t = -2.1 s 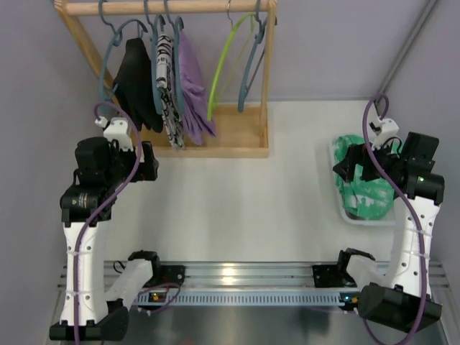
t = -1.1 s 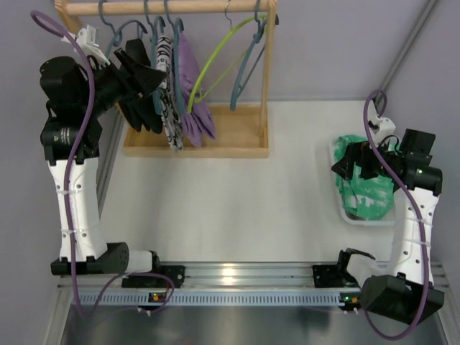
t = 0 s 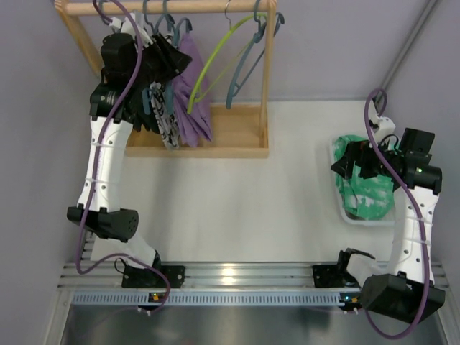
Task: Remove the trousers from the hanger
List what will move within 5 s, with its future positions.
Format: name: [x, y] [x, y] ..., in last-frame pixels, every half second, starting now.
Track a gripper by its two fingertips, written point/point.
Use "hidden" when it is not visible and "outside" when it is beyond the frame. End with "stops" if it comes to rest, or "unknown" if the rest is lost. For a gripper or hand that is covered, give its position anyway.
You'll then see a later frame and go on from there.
purple trousers: [192, 93] [193, 89] [193, 83] [193, 87] [184, 110] [189, 133] [187, 134] [186, 138] stops
blue plastic hanger: [174, 59] [175, 56] [175, 53] [167, 60] [163, 88] [165, 112] [163, 114] [163, 118] stops
newspaper-print trousers: [164, 93] [165, 93] [166, 93] [166, 94] [164, 90] [172, 88] stops
robot's left gripper: [179, 63]/[189, 59] [186, 58]/[187, 57] [184, 50]/[186, 49] [177, 53]/[179, 52] [173, 88]/[175, 88] [176, 111]/[177, 110] [174, 112]/[175, 112] [174, 116]/[175, 115] stops
robot's right gripper: [332, 167]/[354, 164] [333, 167]/[355, 164] [333, 167]/[356, 164] [332, 165]/[355, 161] [330, 152]/[353, 145] [291, 131]/[314, 111] [209, 161]/[228, 133] [180, 167]/[199, 138] [175, 168]/[191, 141] [177, 164]/[193, 139] [180, 160]/[197, 134]

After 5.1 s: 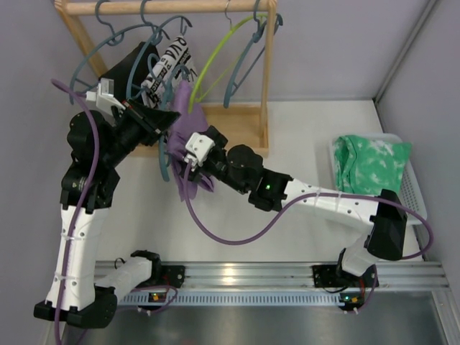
purple trousers: [188, 139] [191, 139] [191, 153] [195, 166] [232, 151] [294, 144] [364, 178] [404, 208] [391, 200] [382, 178] [374, 176]
blue plastic hanger: [166, 119] [166, 119] [168, 127] [173, 143] [173, 159] [176, 167] [178, 167] [178, 164] [177, 159] [175, 151] [174, 118]
lime green hanger: [224, 55] [225, 56] [226, 56] [231, 57] [248, 56] [260, 54] [246, 56] [235, 59] [245, 61] [242, 55] [243, 56]
blue plastic hanger: [250, 53] [251, 53] [252, 54] [252, 54] [260, 52] [261, 50] [260, 51] stops
robot's left gripper: [177, 115]/[178, 113] [178, 113]/[179, 112] [177, 128]/[178, 127] [181, 144]/[182, 144] [180, 159]/[182, 158] [185, 168]/[187, 168] [186, 169]/[187, 169] [186, 164]/[187, 164] [185, 161]/[187, 161] [183, 155]/[184, 155] [182, 124]/[184, 124]
robot's right gripper: [180, 159]/[197, 134] [185, 136]/[185, 136] [189, 138]/[189, 138] [204, 136]/[204, 136] [234, 112]/[234, 112] [324, 79]/[324, 79] [401, 123]/[402, 123] [456, 162]/[457, 162] [445, 164]/[445, 164] [388, 133]/[389, 133] [360, 141]/[386, 142]

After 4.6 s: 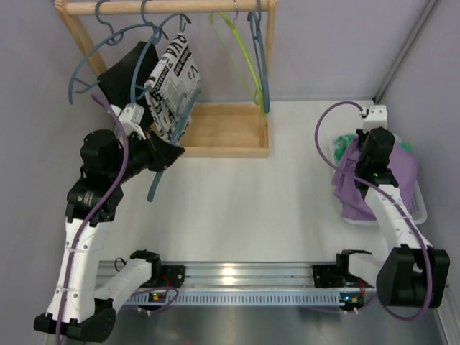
blue plastic hanger: [174, 144] [173, 109] [177, 81] [189, 58] [214, 53] [224, 51] [235, 51] [242, 52] [246, 53] stops
lime green hanger: [240, 55] [244, 56] [242, 58] [240, 58] [246, 57] [242, 58] [247, 58] [253, 58] [257, 59] stops
robot's left gripper: [181, 149]/[183, 149] [182, 113]/[184, 113] [186, 87]/[188, 87] [196, 59]/[198, 59] [227, 61]/[229, 61] [234, 55]/[236, 55] [242, 56]/[244, 56] [252, 56]/[256, 56] [236, 54]/[247, 54] [200, 54]/[218, 56] [115, 57]/[132, 54]
robot's right gripper: [379, 136]/[379, 136] [361, 135]/[390, 136] [375, 113]/[409, 114] [376, 113]/[412, 115] [379, 113]/[415, 116] [379, 116]/[415, 119] [379, 117]/[416, 120] [379, 117]/[416, 120] [379, 118]/[416, 121] [376, 121]/[413, 124] [370, 126]/[405, 129]

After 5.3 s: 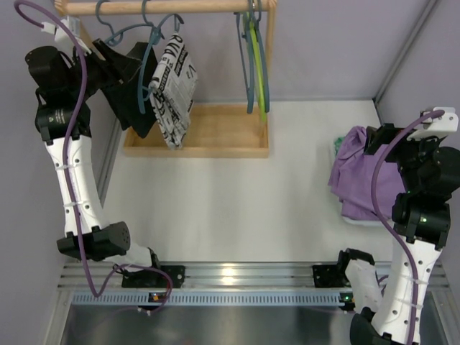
newspaper-print trousers: [172, 91] [173, 91] [179, 86] [185, 82] [182, 84] [178, 86] [182, 105] [183, 116] [183, 117] [183, 122] [184, 124]
blue plastic hanger: [155, 55] [155, 56] [162, 53] [169, 50] [166, 49] [162, 49] [164, 69] [165, 86] [163, 88] [164, 94] [164, 94]
robot's left gripper: [126, 65]/[139, 62] [148, 65]/[156, 61] [170, 63]/[173, 62] [177, 56]/[178, 55] [175, 45]/[175, 43] [170, 40]/[170, 39] [172, 69]/[172, 68] [174, 87]/[174, 86] [171, 94]/[171, 93] stops
robot's right gripper: [370, 127]/[405, 129] [369, 127]/[404, 129] [369, 127]/[404, 129] [369, 127]/[404, 129] [369, 128]/[403, 130] [368, 128]/[403, 130] [357, 122]/[389, 119] [347, 99]/[377, 90] [254, 109]/[280, 85] [186, 150]/[207, 121] [180, 152]/[201, 126]

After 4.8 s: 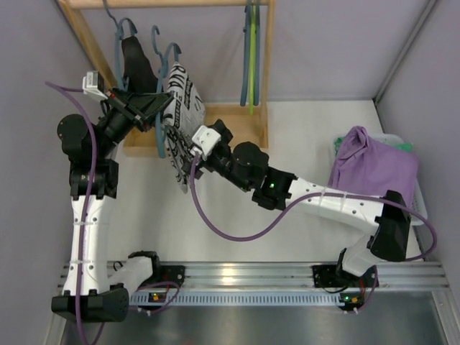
newspaper-print trousers: [184, 124] [183, 124] [185, 122] [190, 131] [188, 125] [213, 83] [266, 78] [336, 125] [411, 189] [397, 191] [378, 185]
blue plastic hanger: [164, 94] [163, 93] [162, 93] [165, 105] [172, 124] [181, 156] [184, 159] [189, 155] [195, 148] [194, 142] [192, 133]
robot's left gripper: [171, 94]/[171, 93] [170, 94]/[170, 93] [169, 94]/[169, 93] [175, 112]/[175, 111] [181, 130]/[181, 128] [188, 159]/[188, 158] [190, 163]/[190, 162] [198, 165]/[198, 164] [201, 159]/[201, 159] [200, 158]/[201, 158] [199, 155]/[200, 154]
robot's right gripper: [181, 155]/[201, 128] [177, 138]/[199, 116] [186, 113]/[190, 109] [190, 105]/[191, 105] [195, 88]/[196, 87] [218, 31]/[218, 31] [288, 1]/[289, 0] [454, 18]/[455, 18] outside outside [424, 107]/[424, 107]

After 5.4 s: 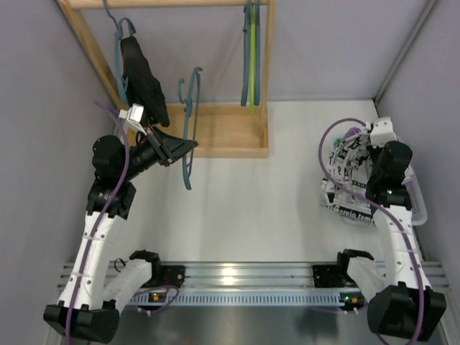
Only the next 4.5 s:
newspaper-print trousers: [361, 179] [362, 178] [366, 173] stops
blue plastic hanger: [190, 125] [188, 114] [185, 91] [197, 62] [208, 51] [216, 46] [224, 46] [241, 48] stops
robot's left gripper: [196, 143]/[197, 142] [195, 132]/[196, 132] [193, 110]/[194, 110] [206, 75]/[207, 75] [218, 63]/[219, 62] [224, 52]/[226, 52] [234, 56]/[235, 55] [249, 59]/[252, 59] [227, 60]/[240, 59] [169, 64]/[192, 64]
robot's right gripper: [395, 150]/[395, 150] [386, 165]/[387, 165] [370, 168]/[398, 164] [374, 152]/[403, 149] [377, 131]/[409, 128] [377, 127]/[411, 125] [377, 126]/[411, 125] [376, 127]/[411, 126] [374, 129]/[409, 126] [370, 135]/[404, 132]

